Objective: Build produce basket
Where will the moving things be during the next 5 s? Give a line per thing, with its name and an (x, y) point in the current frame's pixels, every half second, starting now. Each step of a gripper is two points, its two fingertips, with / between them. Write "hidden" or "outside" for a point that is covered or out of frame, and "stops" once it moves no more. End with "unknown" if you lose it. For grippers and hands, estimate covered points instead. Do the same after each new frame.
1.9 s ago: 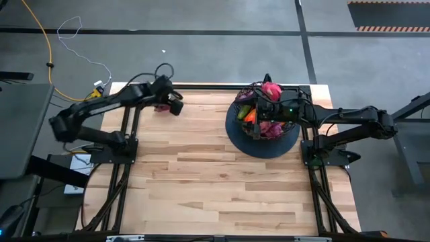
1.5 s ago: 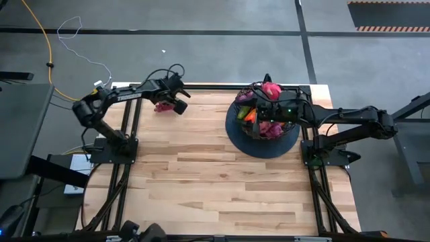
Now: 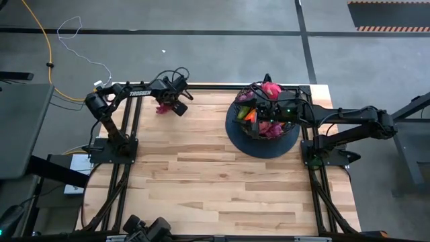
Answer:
purple grape bunch with green leaf: (165, 106) (179, 87) (182, 87) (187, 100) (189, 108) (189, 108) (189, 108) (210, 110) (230, 112) (246, 111) (246, 113)
robot's left gripper: (168, 101)/(175, 106) (186, 76)/(191, 80) (186, 84)/(188, 91) (194, 105)/(194, 112) (194, 103)/(194, 110) (194, 103)/(194, 110) (194, 103)/(194, 111) (196, 105)/(197, 113) (228, 112)/(229, 119) (252, 105)/(254, 112) (252, 101)/(256, 112)
robot's right gripper: (233, 120)/(236, 104) (233, 120)/(236, 104) (233, 120)/(236, 104) (233, 121)/(236, 104) (233, 121)/(236, 104) (233, 121)/(236, 104) (233, 121)/(236, 105) (233, 118)/(235, 102) (234, 111)/(236, 95) (236, 108)/(237, 92) (236, 108)/(237, 92)

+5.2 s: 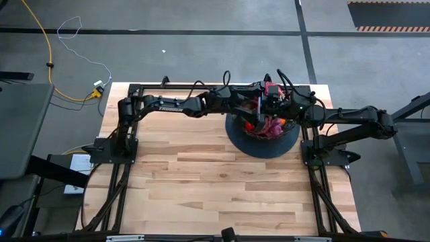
robot's left gripper: (252, 101)/(255, 113) (231, 74)/(238, 87) (195, 82)/(196, 90) (172, 99)/(172, 99) (173, 98)/(173, 98) (173, 95)/(173, 95) (174, 96)/(174, 96) (176, 99)/(176, 99) (181, 111)/(181, 111) (179, 129)/(179, 129) (173, 134)/(173, 134)
robot's right gripper: (236, 108)/(237, 92) (236, 108)/(237, 92) (234, 106)/(236, 94) (221, 123)/(224, 115) (227, 124)/(227, 123) (254, 105)/(254, 105) (251, 101)/(251, 101) (255, 118)/(255, 118) (255, 131)/(255, 131) stops

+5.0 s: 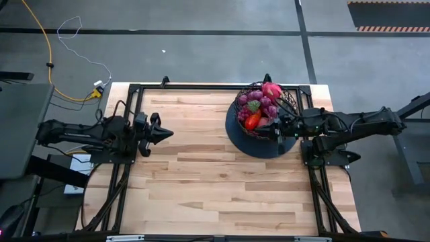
robot's left gripper: (173, 134)/(173, 134) (172, 140)/(172, 140) (168, 148)/(168, 148) (169, 143)/(169, 143) (172, 147)/(172, 147) stops
robot's right gripper: (255, 130)/(255, 130) (255, 131)/(255, 131) (255, 131)/(255, 131) (255, 131)/(255, 131) (256, 132)/(256, 132) (269, 125)/(269, 125) (278, 125)/(278, 125) (278, 130)/(278, 130) (273, 136)/(273, 136) (272, 139)/(272, 139) (271, 140)/(271, 140)

